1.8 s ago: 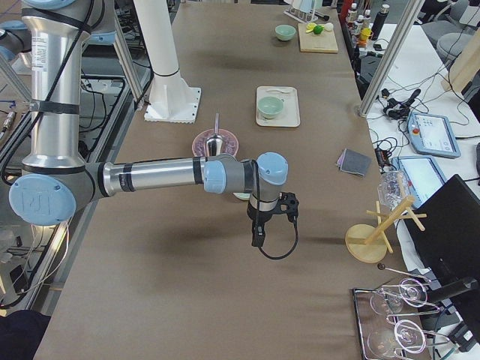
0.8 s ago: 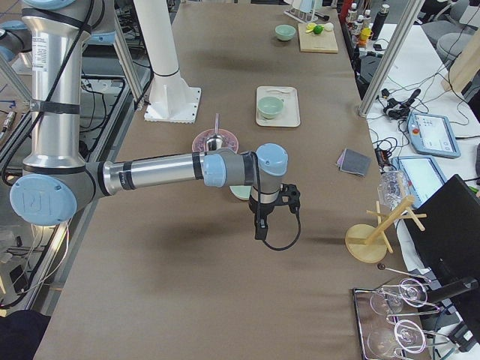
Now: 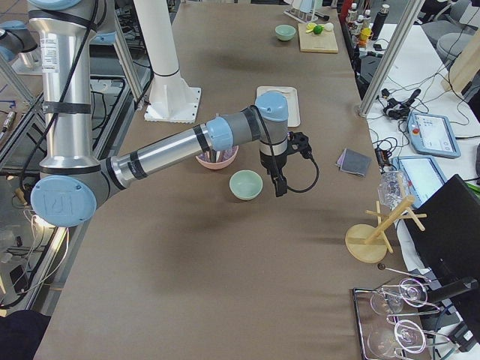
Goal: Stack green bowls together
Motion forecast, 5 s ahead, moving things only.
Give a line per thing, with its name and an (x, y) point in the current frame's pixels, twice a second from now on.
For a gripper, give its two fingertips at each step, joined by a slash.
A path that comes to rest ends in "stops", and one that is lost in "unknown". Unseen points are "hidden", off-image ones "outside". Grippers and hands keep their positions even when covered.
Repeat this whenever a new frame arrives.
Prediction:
robot's left gripper: outside outside (285, 1)/(280, 7) (288, 15)/(284, 22) (289, 20)/(285, 26) (287, 23)/(286, 25) stops
robot's right gripper: (270, 175)/(279, 196) (272, 179)/(281, 199) (274, 170)/(280, 189) (274, 166)/(279, 184) stops

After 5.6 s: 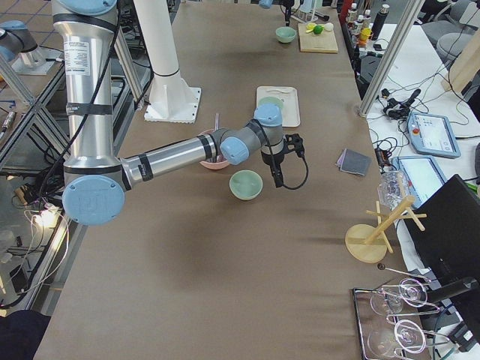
green bowl: (286, 34) (285, 35) (285, 35) (285, 35) (290, 33) (286, 46) (281, 65) (275, 83) (273, 90) (272, 97) (271, 103)
robot's left gripper: (286, 25)/(286, 26) (285, 26)/(285, 27) (284, 28)/(284, 29) (284, 29)/(284, 29) (289, 27)/(288, 27) (289, 34)/(289, 34) (282, 55)/(282, 56) (270, 76)/(270, 77) (265, 89)/(266, 90) (266, 93)/(266, 94) (266, 96)/(266, 96)

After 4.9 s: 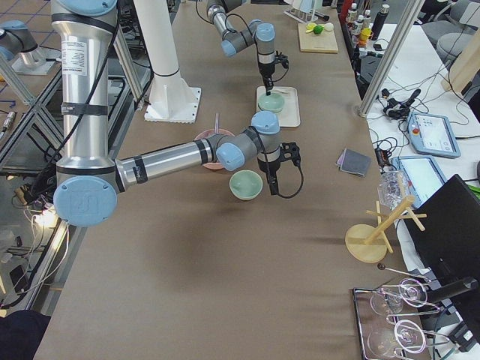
robot's left gripper: (266, 96)/(266, 96) (265, 96)/(265, 97) (265, 97)/(265, 97) (266, 93)/(267, 96) (272, 61)/(273, 68) (270, 34)/(270, 43) (264, 30)/(265, 39) stops
robot's right gripper: (269, 175)/(274, 194) (269, 175)/(274, 194) (269, 175)/(274, 194) (269, 176)/(274, 194) (268, 179)/(273, 198) (267, 181)/(271, 200) (253, 188)/(257, 207) (250, 193)/(252, 209) (249, 194)/(251, 204) (249, 195)/(249, 199) (249, 194)/(249, 198)

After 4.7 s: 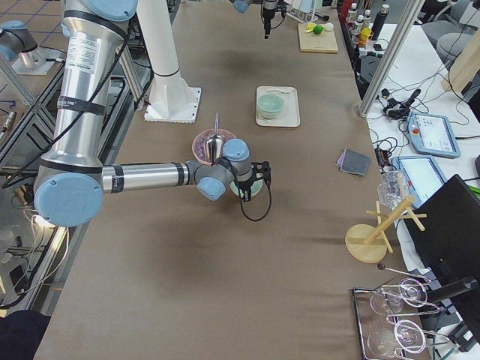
green bowl: (246, 184) (248, 182) (251, 181) (257, 175) (282, 146) (283, 116) (282, 96) (278, 94) (274, 93) (274, 96) (273, 98)
robot's left gripper: (264, 30)/(264, 39) (263, 30)/(264, 39) (263, 30)/(264, 39) (263, 31)/(263, 39) (263, 31)/(263, 40) (263, 31)/(263, 40) (267, 19)/(267, 27) outside outside stops
robot's right gripper: (249, 195)/(249, 199) (249, 193)/(250, 197) (250, 193)/(250, 196) (255, 191)/(255, 192) (283, 157)/(283, 158) (291, 116)/(291, 116) (279, 104)/(279, 104) (271, 102)/(271, 103) (273, 101)/(273, 102) (276, 103)/(276, 104) (275, 105)/(275, 106)

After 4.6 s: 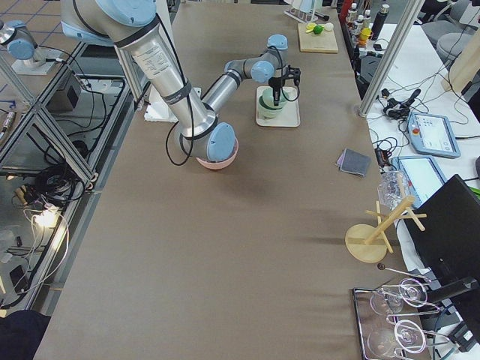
robot's right gripper: (276, 105)/(276, 105) (274, 105)/(274, 106) (273, 106)/(273, 107) (273, 108)/(273, 109) (273, 109)/(273, 110) (274, 110)/(274, 110) (273, 110)/(273, 110) (273, 107)/(273, 110) (278, 98)/(278, 112) (287, 111)/(289, 126) (290, 143)/(295, 160)

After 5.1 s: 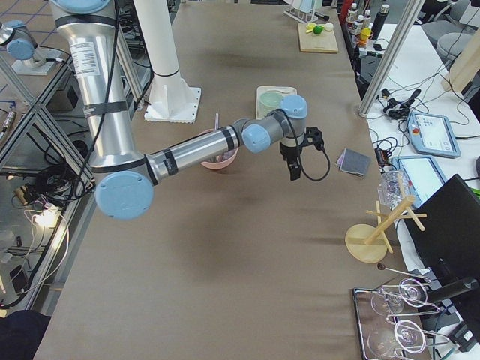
robot's right gripper: (289, 152)/(295, 170) (259, 218)/(263, 240) (246, 238)/(245, 263) (248, 230)/(247, 255) (248, 225)/(247, 250) (247, 224)/(246, 249) (246, 223)/(245, 249) (246, 221)/(245, 246) stops

